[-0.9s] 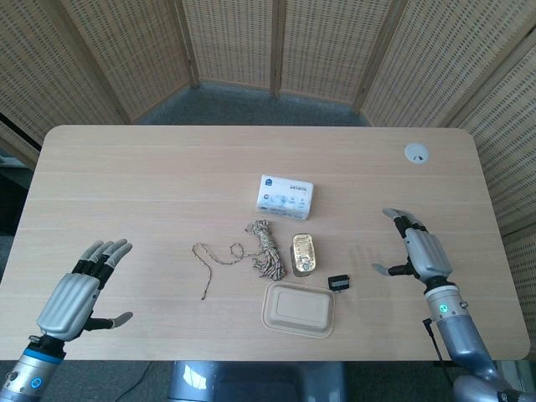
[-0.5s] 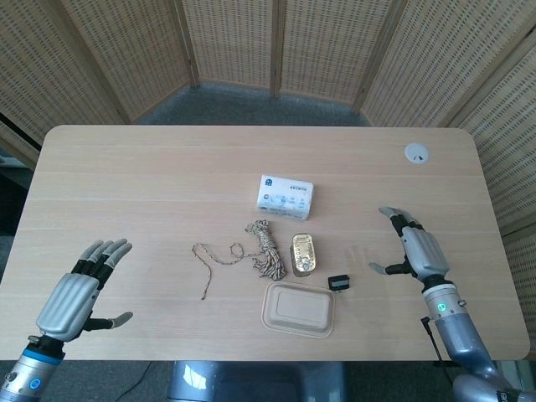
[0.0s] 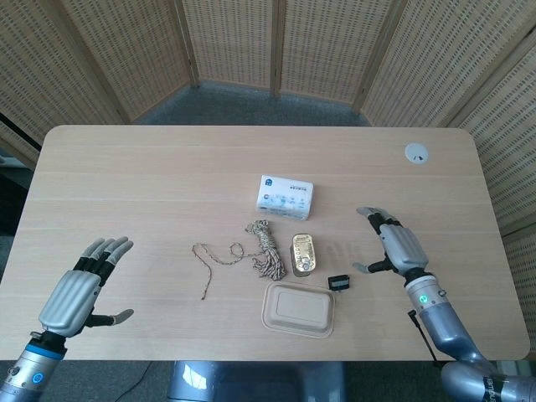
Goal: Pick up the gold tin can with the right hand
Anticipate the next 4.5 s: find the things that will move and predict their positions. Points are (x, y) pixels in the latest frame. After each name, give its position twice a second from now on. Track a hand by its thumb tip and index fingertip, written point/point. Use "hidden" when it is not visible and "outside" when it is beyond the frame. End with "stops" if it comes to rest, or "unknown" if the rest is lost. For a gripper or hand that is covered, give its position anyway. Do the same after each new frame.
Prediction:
gold tin can: (303, 255) (303, 255) (303, 255) (303, 255) (303, 255) (310, 252) (318, 247) (320, 246) (320, 241) (319, 223)
left robot hand: (132, 312)/(132, 243) (130, 309)/(129, 241) (128, 307)/(127, 239) (127, 306)/(126, 239) (126, 306)/(124, 239) (126, 307)/(124, 239) (128, 308)/(127, 240) (122, 309)/(118, 241) stops
right robot hand: (353, 265)/(358, 210) (331, 274)/(321, 218) (311, 274)/(298, 222) (297, 273)/(284, 222) (295, 271)/(275, 215) (311, 264)/(291, 213) (323, 259)/(311, 209) (322, 261)/(313, 213) (324, 254)/(319, 217) (323, 236)/(322, 203)

